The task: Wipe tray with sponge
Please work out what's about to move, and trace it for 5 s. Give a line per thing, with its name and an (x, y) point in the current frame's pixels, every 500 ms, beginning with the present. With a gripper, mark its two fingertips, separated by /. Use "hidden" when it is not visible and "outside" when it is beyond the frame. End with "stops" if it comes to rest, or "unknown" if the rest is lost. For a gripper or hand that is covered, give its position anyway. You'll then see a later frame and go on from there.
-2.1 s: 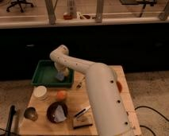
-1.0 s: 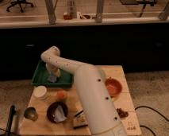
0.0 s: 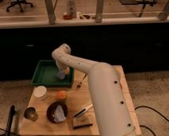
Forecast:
blue-gray sponge: (61, 75) (57, 73) (53, 76) (55, 76) (58, 74) (55, 73) (54, 77) (58, 78) (59, 77) (58, 76) (57, 76)
robot's right gripper: (61, 73)/(60, 72) (57, 71)/(57, 70) (52, 73)/(51, 73) (55, 77)/(54, 76) (59, 73)/(58, 73) (54, 70)/(53, 70) (52, 76)/(51, 76) (57, 77)/(56, 77) (60, 75)/(59, 74) (56, 74)/(56, 74) (56, 74)/(55, 74)

